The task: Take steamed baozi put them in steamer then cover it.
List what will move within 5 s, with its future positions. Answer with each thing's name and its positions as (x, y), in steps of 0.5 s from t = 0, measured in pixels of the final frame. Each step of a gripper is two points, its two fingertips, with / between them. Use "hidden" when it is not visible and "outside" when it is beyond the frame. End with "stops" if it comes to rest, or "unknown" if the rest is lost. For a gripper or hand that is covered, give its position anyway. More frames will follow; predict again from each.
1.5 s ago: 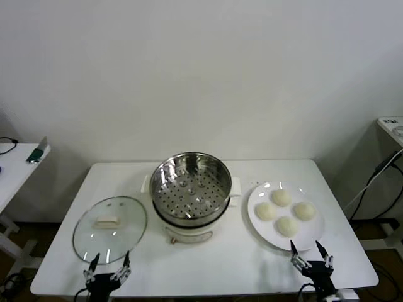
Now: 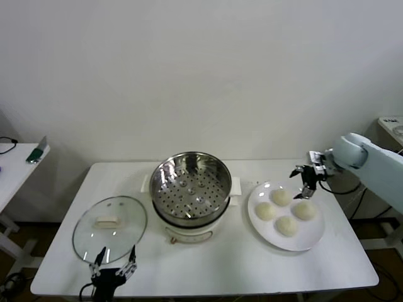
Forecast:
white baozi: (281, 198) (281, 197) (280, 197) (271, 187) (250, 163) (228, 148) (198, 169) (193, 173) stops
robot's right gripper: (287, 178)/(290, 199) (281, 184)/(285, 204) (279, 186)/(281, 205) (279, 188)/(280, 203) (257, 148)/(264, 163) (199, 152)/(216, 163) (187, 168)/(205, 173) (183, 171)/(200, 175) (185, 163)/(206, 171) (237, 150)/(251, 170) (270, 182)/(276, 204)

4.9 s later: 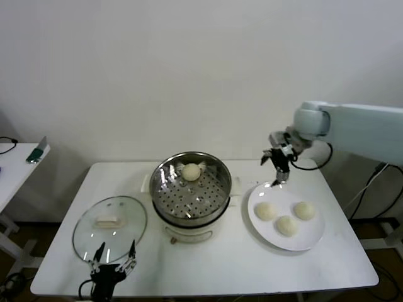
white baozi: (265, 211) (265, 211) (265, 211) (262, 201) (257, 177) (234, 176) (207, 182) (180, 188) (174, 189) stops
robot's right gripper: (268, 176)/(275, 198) (271, 197)/(274, 218) (267, 202)/(268, 221) (266, 201)/(267, 215) (253, 160)/(255, 175) (196, 148)/(198, 165) (178, 172)/(180, 188) (176, 180)/(177, 197) (180, 168)/(181, 191) (247, 173)/(252, 197) (279, 202)/(285, 225)

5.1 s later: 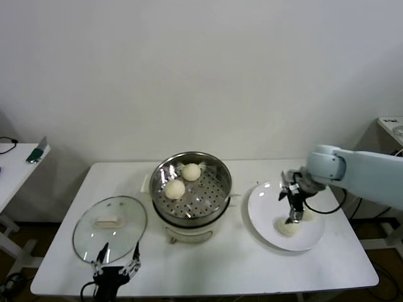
white baozi: (287, 226) (284, 216) (281, 207) (278, 197) (215, 166) (192, 203) (190, 208) stops
robot's right gripper: (281, 205)/(286, 228) (284, 213)/(287, 235) (285, 217)/(287, 234) (262, 174)/(269, 190) (198, 169)/(216, 180) (182, 203)/(202, 207) (177, 206)/(199, 210) (192, 184)/(215, 195) (262, 165)/(274, 187) (301, 189)/(306, 210) (306, 198)/(311, 219)

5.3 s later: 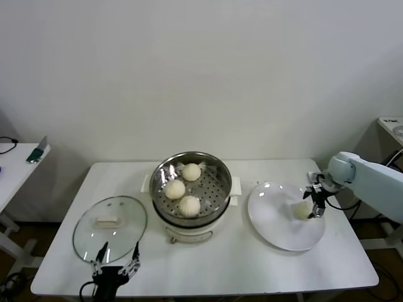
white baozi: (304, 211) (292, 190) (279, 169) (236, 170) (211, 179) (210, 187) (209, 190) stops
robot's left gripper: (107, 243)/(136, 243) (106, 242)/(136, 242) (107, 240)/(136, 239) (106, 239)/(135, 239) (105, 239)/(135, 239) (105, 239)/(135, 238) (105, 239)/(135, 239) (106, 232)/(136, 232) (105, 225)/(134, 228) (88, 222)/(118, 228) (87, 221)/(107, 231)
robot's right gripper: (302, 199)/(306, 218) (301, 200)/(304, 214) (270, 156)/(273, 171) (218, 152)/(221, 168) (209, 173)/(212, 189) (207, 179)/(212, 197) (206, 160)/(210, 183) (231, 117)/(221, 137) (289, 131)/(269, 142) (310, 180)/(287, 185) (305, 218)/(281, 221)

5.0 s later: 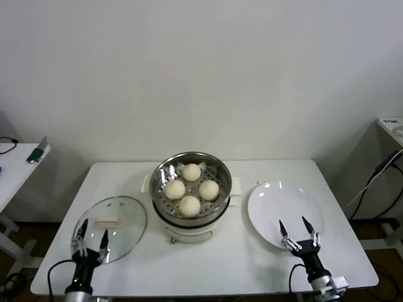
glass lid with white handle: (110, 230) (110, 230) (110, 230) (106, 226) (99, 216) (91, 206) (110, 184) (162, 182) (188, 182) (189, 183) (190, 184)
robot's left gripper: (87, 221)/(107, 231) (95, 220)/(106, 232) (96, 210)/(105, 222) (101, 210)/(105, 217) (100, 212)/(101, 213) (79, 188)/(81, 190) (98, 165)/(99, 167) (153, 162)/(154, 164) (179, 162)/(180, 163) (185, 164)/(185, 166) (185, 165)/(185, 167)
robot's right gripper: (305, 218)/(281, 221) (307, 232)/(283, 233) (311, 237)/(287, 237) (312, 235)/(288, 236) (313, 234)/(288, 234) (316, 231)/(290, 231) (313, 227)/(288, 227) (315, 225)/(290, 225) stops

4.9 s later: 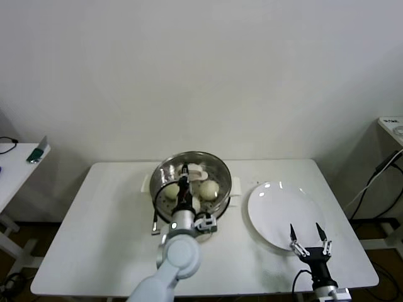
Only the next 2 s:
robot's left gripper: (184, 165)/(184, 166) (186, 166)/(186, 167) (185, 163)/(186, 171) (176, 159)/(183, 177) (129, 159)/(153, 174)

